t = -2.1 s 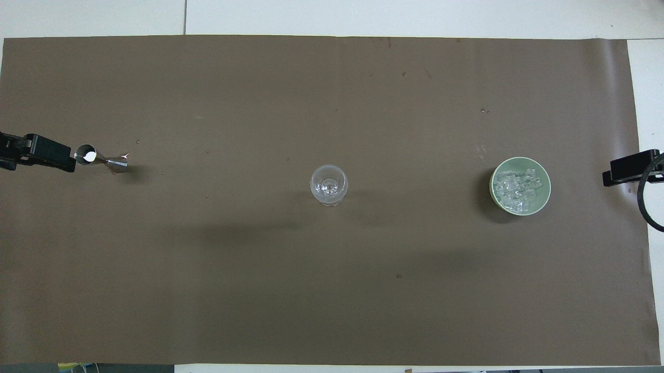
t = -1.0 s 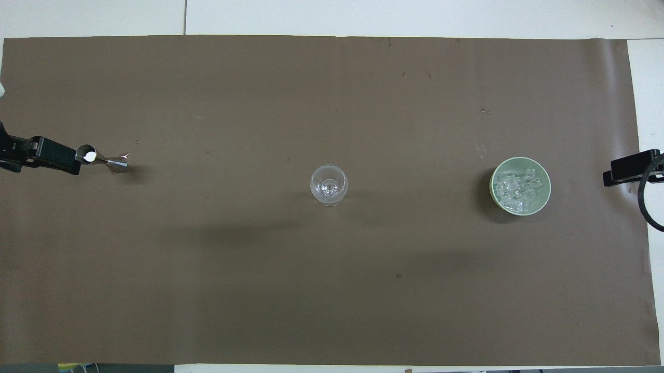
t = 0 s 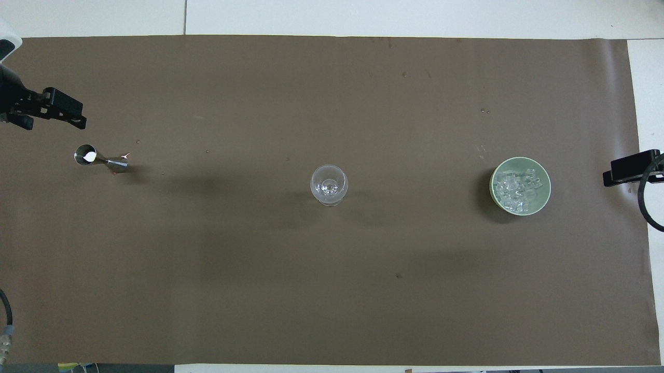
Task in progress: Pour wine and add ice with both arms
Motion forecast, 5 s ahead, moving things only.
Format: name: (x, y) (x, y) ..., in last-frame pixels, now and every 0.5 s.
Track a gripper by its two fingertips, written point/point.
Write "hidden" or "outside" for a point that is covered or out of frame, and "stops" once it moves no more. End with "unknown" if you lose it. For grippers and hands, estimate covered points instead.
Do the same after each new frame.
left gripper: (85, 124)/(32, 127) (58, 119)/(16, 144) (60, 118)/(36, 158) (57, 126)/(46, 169) (66, 138)/(64, 178) (76, 148)/(86, 186) (85, 155)/(104, 192) (94, 153)/(119, 188) (94, 150)/(118, 181) (104, 151)/(119, 172) (106, 153)/(111, 161)

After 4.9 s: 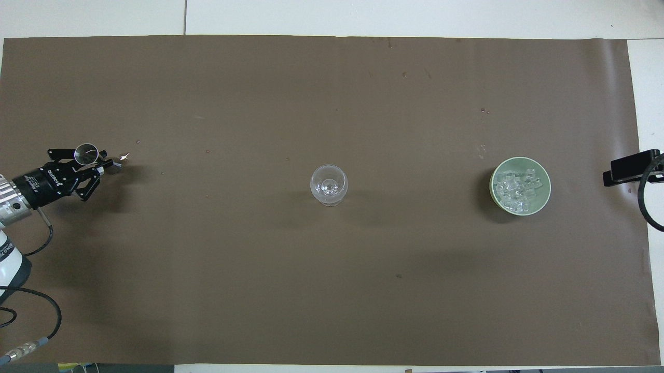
steel jigger: (100, 159) (100, 151) (128, 134) (203, 133) (265, 157) (293, 164) (300, 173) (298, 178) (304, 179) stops
left gripper: (106, 154)/(111, 163) (106, 146)/(113, 156) (138, 129)/(145, 141) (213, 133)/(218, 144) (262, 156)/(264, 169) (289, 160)/(290, 171) (295, 167)/(294, 178) (295, 172)/(293, 182) (301, 173)/(299, 184) (304, 172)/(301, 182) (307, 172)/(304, 182)

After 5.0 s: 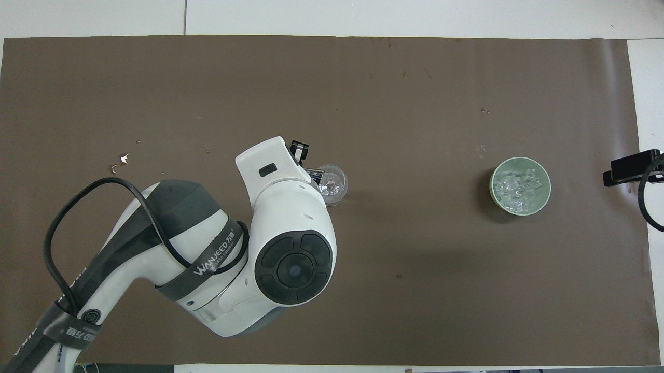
steel jigger: (307, 177) (312, 178) (304, 173) (289, 152) (220, 126) (131, 121) (100, 133) (105, 145) (104, 154) (101, 159) (100, 160)
left gripper: (307, 172)/(304, 182) (311, 172)/(308, 183) (301, 167)/(299, 178) (285, 147)/(285, 157) (218, 125)/(220, 135) (138, 120)/(142, 132) (109, 133)/(115, 141) (112, 144)/(119, 150) (110, 152)/(119, 158) (107, 156)/(115, 163) (92, 154)/(120, 171)
right gripper: (604, 179)/(649, 178) (604, 179)/(650, 178) (606, 179)/(652, 178) (610, 178)/(656, 177) (590, 178)/(633, 177) (549, 177)/(589, 177) (516, 185)/(550, 184) (507, 192)/(538, 189) (506, 190)/(534, 187) (498, 189)/(526, 187) (495, 190)/(523, 188)

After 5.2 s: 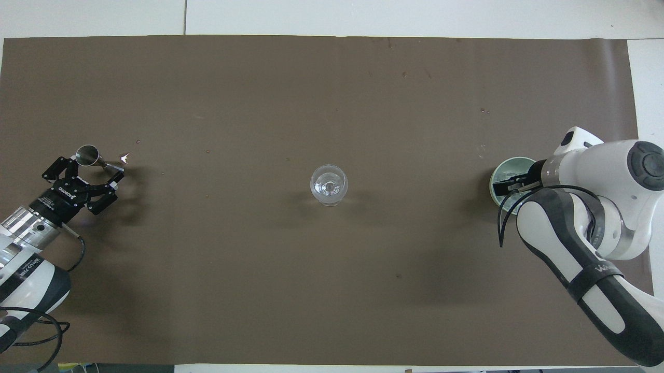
clear ice cube: (511, 190) (511, 190) (511, 190) (511, 190) (511, 190) (511, 190) (511, 189) (515, 185) (526, 175) (487, 174) (446, 176)
left gripper: (85, 152)/(123, 174) (82, 158)/(125, 185) (72, 165)/(92, 200) (50, 148)/(50, 191) (53, 124)/(33, 166) (101, 127)/(63, 157) (98, 151)/(46, 165) (72, 161)/(14, 169) (78, 163)/(20, 169) (86, 167)/(28, 173) (92, 172)/(34, 177)
right gripper: (495, 190)/(523, 188) (498, 189)/(521, 188) (500, 189)/(519, 188) (501, 189)/(517, 188) (503, 189)/(517, 188) (505, 190)/(516, 189) (507, 189)/(516, 188) (511, 185)/(519, 184) (523, 174)/(531, 174) (482, 173)/(492, 173) (419, 177)/(432, 177)

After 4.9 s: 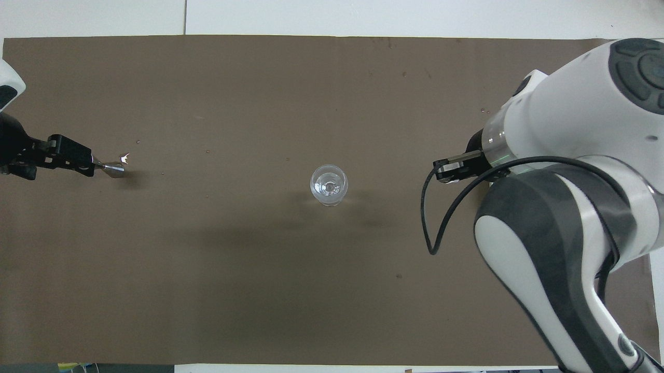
clear ice cube: (446, 176) hidden hidden hidden hidden hidden hidden (328, 187) stops
right gripper: (440, 175)/(452, 175) (332, 184)/(347, 184) (312, 171)/(324, 171) (303, 184)/(315, 184) (307, 192)/(319, 192) (306, 193)/(325, 193) (312, 187)/(331, 187) (355, 148)/(379, 148) (483, 131)/(521, 130) (553, 153)/(594, 150) (559, 167)/(603, 165)

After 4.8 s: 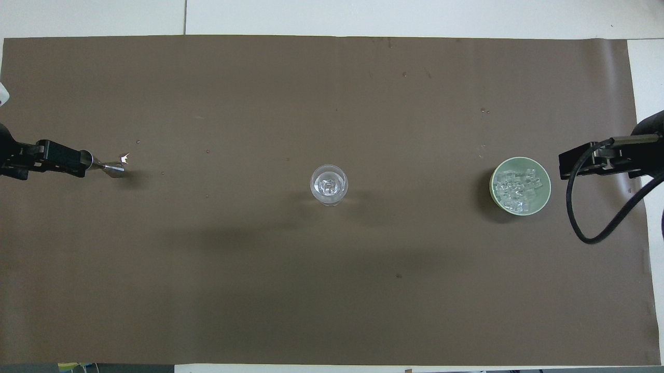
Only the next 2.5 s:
right gripper: (560, 170)/(604, 168) (559, 163)/(602, 161) (557, 157)/(601, 155) (568, 157)/(619, 158) (586, 157)/(649, 163) (588, 157)/(652, 164)

